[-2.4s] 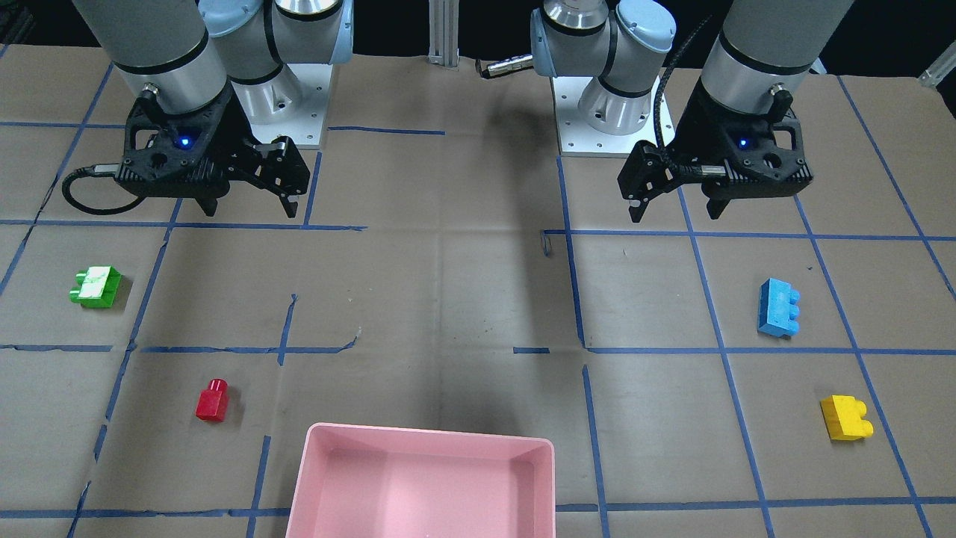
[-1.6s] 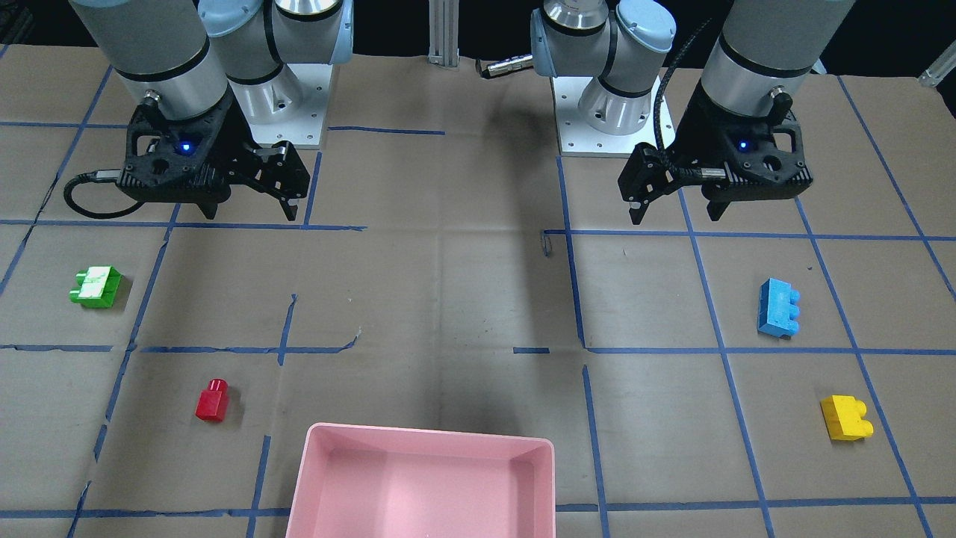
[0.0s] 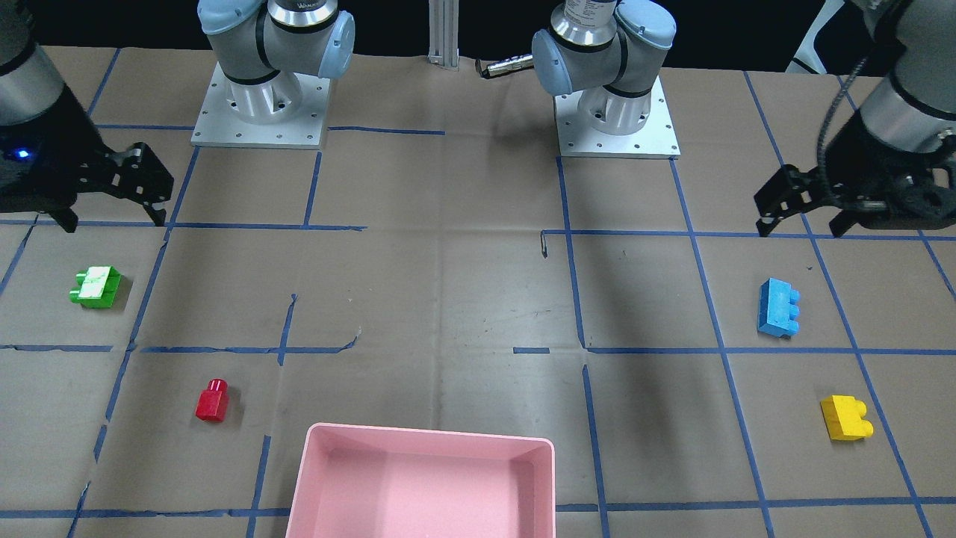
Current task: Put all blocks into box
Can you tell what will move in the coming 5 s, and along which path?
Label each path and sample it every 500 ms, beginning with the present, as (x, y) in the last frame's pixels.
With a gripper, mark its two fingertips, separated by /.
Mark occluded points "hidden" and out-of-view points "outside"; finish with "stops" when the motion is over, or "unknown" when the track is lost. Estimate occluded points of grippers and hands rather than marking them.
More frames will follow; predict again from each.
green block: (96, 287) (96, 287) (96, 287) (96, 287) (96, 287) (96, 287) (95, 288) (94, 289) (92, 291) (85, 292) (74, 330)
blue block: (778, 308) (778, 308) (778, 308) (778, 308) (778, 308) (778, 308) (777, 310) (776, 311) (789, 318) (828, 335) (778, 372)
robot's left gripper: (825, 234)/(758, 234) (891, 256)/(826, 243) (893, 274)/(832, 252) (848, 298)/(793, 281) (815, 315)/(765, 300) (806, 326)/(756, 314) (799, 326)/(750, 313) (786, 321)/(745, 310) (795, 319)/(762, 311) (837, 335)/(800, 328) (857, 363)/(814, 359)
robot's right gripper: (163, 223)/(81, 228) (81, 215)/outside (53, 235)/outside (62, 274)/outside (89, 284)/(27, 285) (109, 289)/(52, 290) (118, 288)/(63, 289) (118, 283)/(64, 284) (119, 282)/(67, 282) (113, 284)/(78, 284) (71, 294)/(32, 294)

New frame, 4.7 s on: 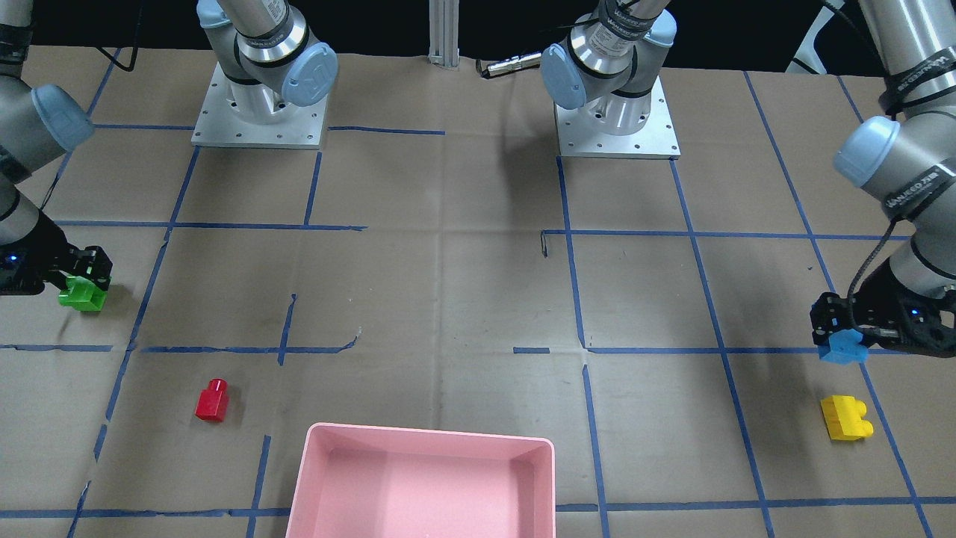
green block: (82, 293) (70, 353) (58, 412) (110, 452) (211, 476) (313, 501) (380, 511) (406, 506) (431, 500) (439, 498) (439, 498)
blue block: (842, 341) (739, 391) (636, 442) (577, 476) (553, 497) (528, 519) (514, 531) stops
robot's left gripper: (852, 345)/(813, 339) (830, 377)/(786, 377) (682, 431)/(635, 437) (563, 513)/(513, 522) (537, 535)/outside (547, 527)/outside (614, 470)/(537, 489) (789, 434)/(719, 451) (946, 423)/(886, 435) (952, 427)/(895, 428) (895, 423)/(841, 418)
robot's right gripper: (104, 286)/(68, 286) (49, 305)/(5, 306) (53, 378)/outside (161, 475)/(107, 509) (286, 511)/outside (342, 501)/(297, 537) (410, 487)/(370, 521) (429, 481)/(368, 534) (363, 481)/(292, 529) (233, 454)/(153, 474) (224, 411)/(157, 412)

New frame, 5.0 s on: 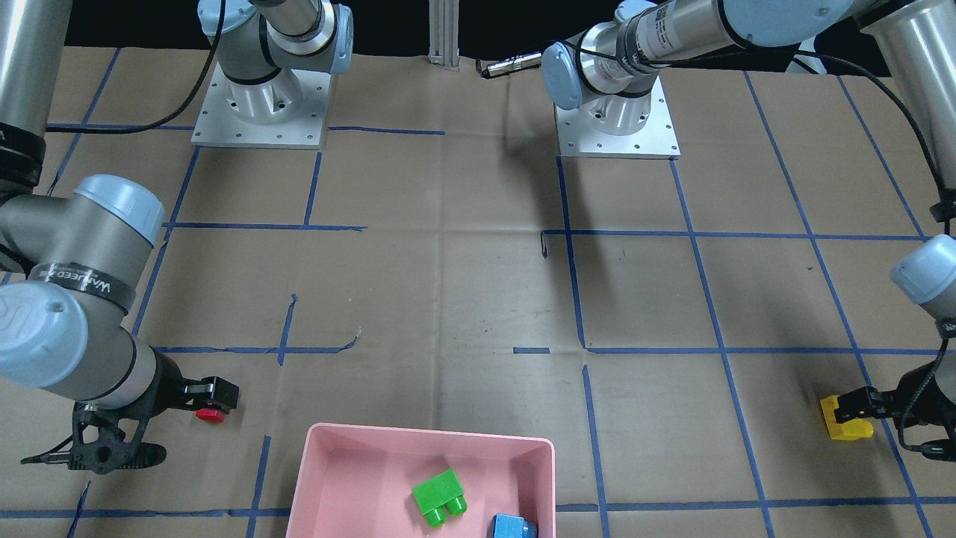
red block: (212, 400) (212, 400) (212, 400) (212, 400) (212, 400) (212, 400) (203, 408) (178, 425) (103, 467) (238, 493) (335, 511)
yellow block: (845, 417) (846, 418) (847, 418) (892, 427) (906, 441) (762, 478) (683, 498) hidden hidden hidden (441, 536)
robot's left gripper: (893, 423)/(839, 417) (874, 417)/(822, 411) (861, 415)/(824, 411) (887, 421)/(851, 417) (946, 436)/(899, 430) (832, 479)/(780, 475) (600, 497)/(552, 498) (506, 531)/(459, 534) (529, 532)/(456, 537) (662, 476)/(584, 478) (712, 307)/(638, 302)
robot's right gripper: (224, 410)/(158, 411) (227, 402)/(166, 400) (239, 392)/(181, 390) (234, 404)/(180, 401) (233, 409)/(180, 405) (236, 401)/(194, 398) (228, 396)/(206, 395) (201, 416)/(177, 415) (133, 455)/(101, 458) (233, 473)/(201, 484) (373, 507)/(343, 524)

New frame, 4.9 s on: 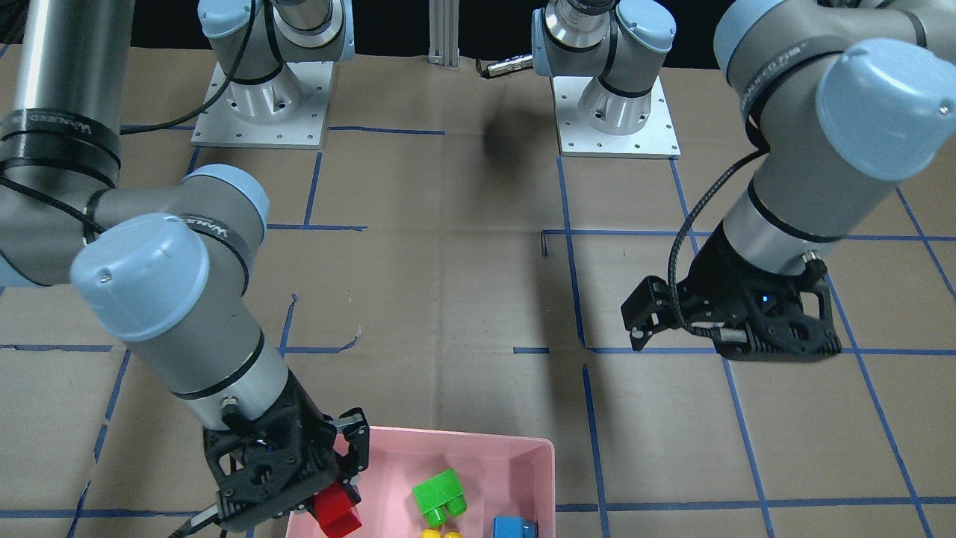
robot's left gripper: (709, 351)/(634, 348) (706, 237)/(635, 230) (707, 218)/(637, 216) (699, 218)/(628, 216) stops
robot's right gripper: (349, 496)/(319, 512) (396, 515)/outside (404, 505)/outside (344, 449)/(263, 487) (297, 280)/(216, 303) (304, 180)/(232, 186) (287, 179)/(216, 179) (285, 178)/(214, 178) (284, 183)/(212, 182) (278, 194)/(203, 193) (278, 191)/(204, 191)

